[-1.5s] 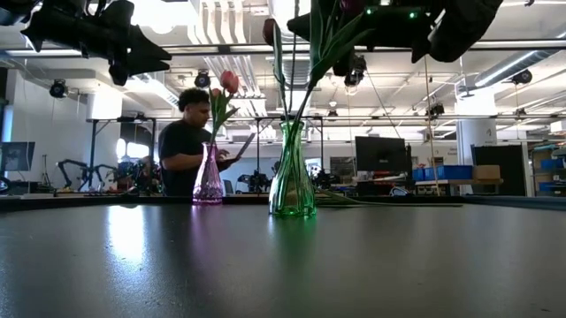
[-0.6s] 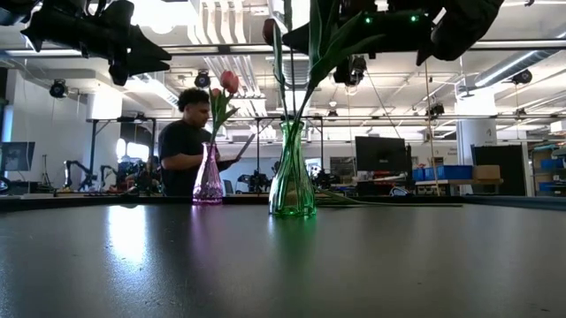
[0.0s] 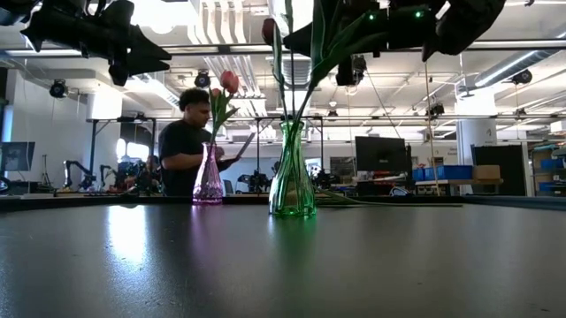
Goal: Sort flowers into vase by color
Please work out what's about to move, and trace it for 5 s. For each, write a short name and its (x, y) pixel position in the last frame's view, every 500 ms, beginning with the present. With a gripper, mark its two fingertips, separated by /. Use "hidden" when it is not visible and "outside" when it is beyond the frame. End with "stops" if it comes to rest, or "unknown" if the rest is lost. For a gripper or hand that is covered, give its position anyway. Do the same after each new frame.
dark red tulip: (291, 37) (288, 61) (286, 86) (284, 101) stops
pink tulip: (363, 201) (363, 201) (363, 201) (363, 201) (363, 201) (360, 194) (344, 159) (329, 123) (320, 102) hidden (222, 8)
robot's left gripper: (169, 66)/(171, 59) (169, 66)/(171, 59) (169, 66)/(171, 59) (169, 66)/(171, 59) (171, 69)/(173, 62) (173, 71)/(174, 66) (173, 71)/(174, 66) (173, 70)/(174, 66) (181, 40)/(181, 35) (192, 24)/(191, 14) outside
robot's right gripper: (283, 43)/(284, 44) (290, 38)/(290, 39) (281, 55)/(283, 58) (294, 30)/(302, 41) (351, 59)/(352, 60) (346, 139)/(349, 143) (337, 190)/(341, 192) (330, 178)/(330, 178) (304, 45)/(304, 45) outside outside

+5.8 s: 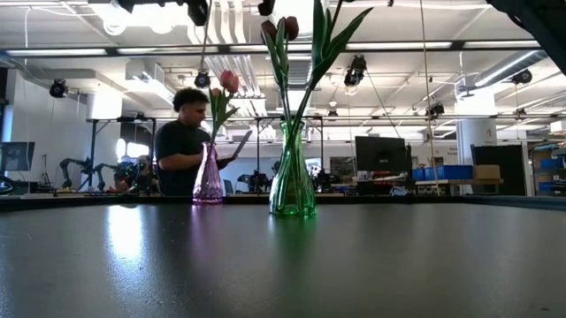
pink tulip: (210, 4) (206, 20) (201, 60) (204, 71) (207, 82) (213, 91) (213, 108) (210, 120) stops
robot's left gripper: outside (213, 15)/(213, 15) (208, 59)/(208, 59) (212, 67)/(212, 67) (213, 69)/(213, 69) (215, 83)/(216, 81) (214, 85)/(218, 81) (214, 91)/(214, 91) (204, 82)/(208, 77) (192, 63)/(195, 58) (180, 58)/(180, 58)
robot's right gripper: outside outside outside outside outside outside outside outside outside outside (295, 3)/(295, 3)

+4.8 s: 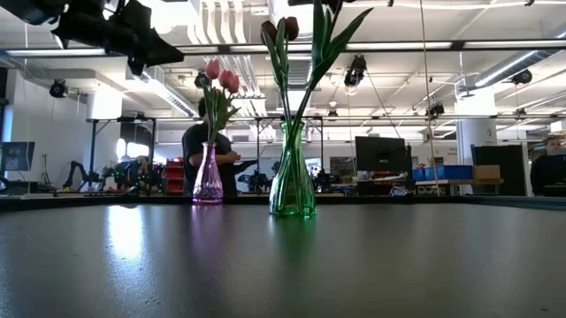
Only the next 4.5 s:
robot's left gripper: (185, 58)/(185, 55) (172, 50)/(172, 50) (164, 50)/(164, 50) (150, 64)/(150, 64) (138, 52)/(138, 52) (148, 73)/(148, 73) (155, 100)/(155, 100) (155, 124)/(155, 124) (157, 134)/(157, 134) (157, 135)/(157, 135)
robot's right gripper: outside (317, 10)/(317, 10) (361, 33)/(361, 33) (398, 55)/(398, 55) (418, 81)/(418, 81) (425, 102)/(425, 102) (426, 108)/(426, 108) (428, 111)/(428, 111) stops

